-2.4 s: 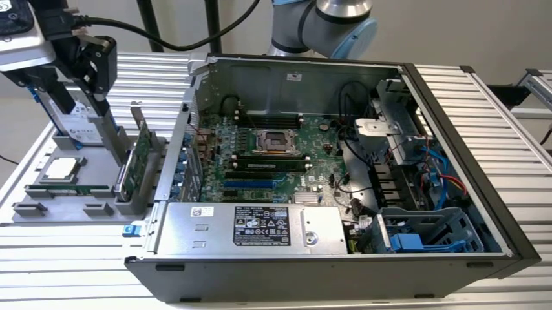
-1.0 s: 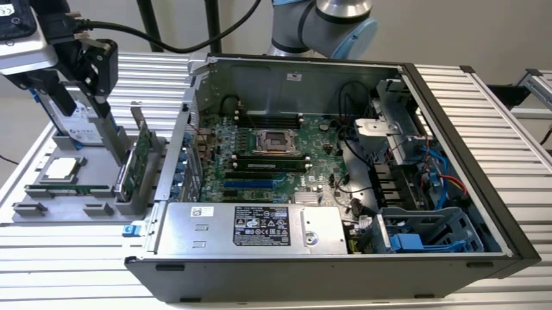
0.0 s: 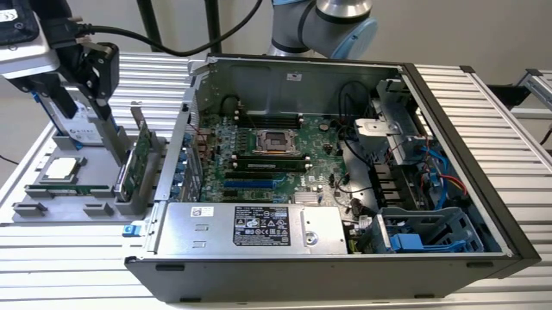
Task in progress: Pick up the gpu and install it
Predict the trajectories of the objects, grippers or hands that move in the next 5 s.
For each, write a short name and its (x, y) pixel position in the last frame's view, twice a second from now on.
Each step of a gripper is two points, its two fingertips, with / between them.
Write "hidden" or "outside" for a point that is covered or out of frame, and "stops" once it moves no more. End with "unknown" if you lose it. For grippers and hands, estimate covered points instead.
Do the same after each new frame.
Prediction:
gripper: (118, 112)/(50, 108) (118, 113)/(51, 110) (119, 114)/(52, 111) (120, 116)/(53, 112) (120, 117)/(54, 114) (121, 118)/(54, 115) (121, 120)/(55, 116) (122, 121)/(56, 117) stops

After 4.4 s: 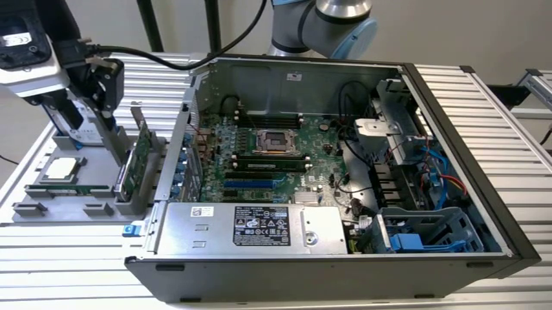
gripper: (122, 123)/(57, 120) (123, 124)/(58, 121) (123, 125)/(58, 122) (124, 126)/(59, 123) (124, 128)/(59, 124) (124, 129)/(60, 126) (124, 130)/(60, 127) (125, 131)/(61, 128) (125, 132)/(62, 129) stops

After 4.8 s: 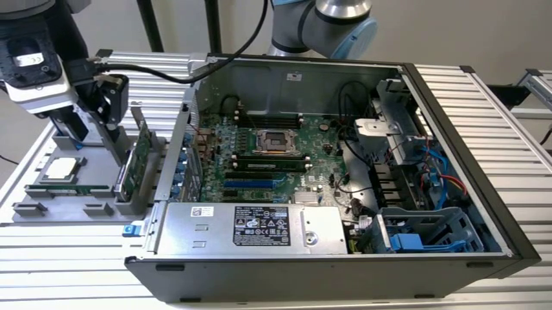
gripper: (126, 135)/(63, 132) (126, 136)/(64, 133) (127, 138)/(64, 135) (128, 139)/(66, 137) (128, 141)/(66, 138) (129, 142)/(67, 140) (130, 144)/(69, 141) (130, 146)/(70, 143) stops

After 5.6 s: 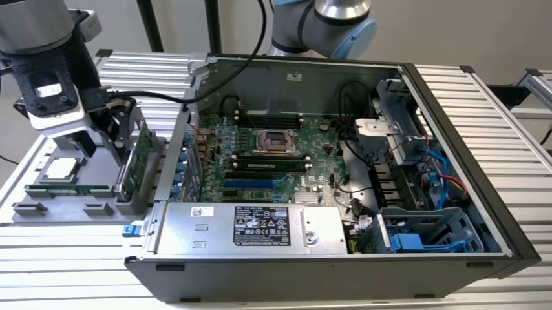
gripper: (132, 151)/(73, 149) (133, 153)/(73, 150) (133, 154)/(74, 152) (134, 156)/(75, 153) (134, 157)/(76, 155) (135, 159)/(76, 157) (135, 161)/(77, 159) (137, 160)/(80, 158) (139, 155)/(84, 152) (142, 153)/(87, 150) (143, 155)/(89, 152)

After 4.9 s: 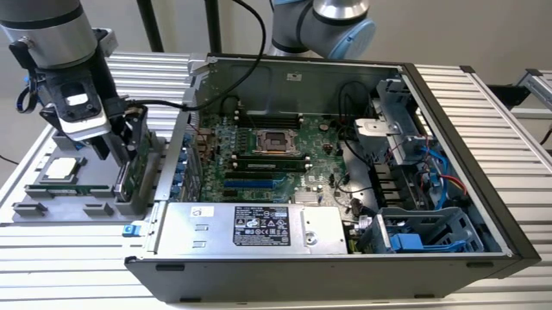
gripper: (143, 154)/(89, 152) (144, 156)/(90, 154) (144, 156)/(90, 154) (144, 157)/(91, 155) (145, 157)/(92, 155) (146, 158)/(93, 156) (147, 158)/(95, 156) (148, 158)/(96, 156) stops

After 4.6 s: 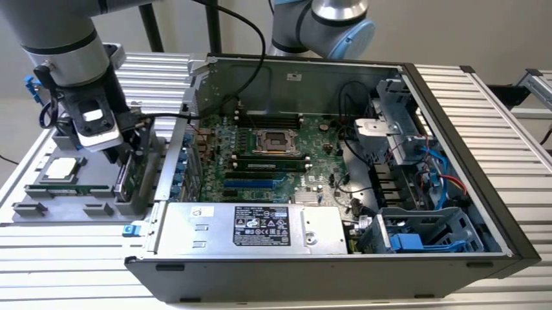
gripper: (150, 159)/(99, 156) (151, 159)/(101, 157) (151, 159)/(101, 157) (151, 159)/(101, 157) (152, 160)/(102, 158) (152, 160)/(102, 158) (138, 163)/(119, 162) (129, 164)/(129, 164) stops

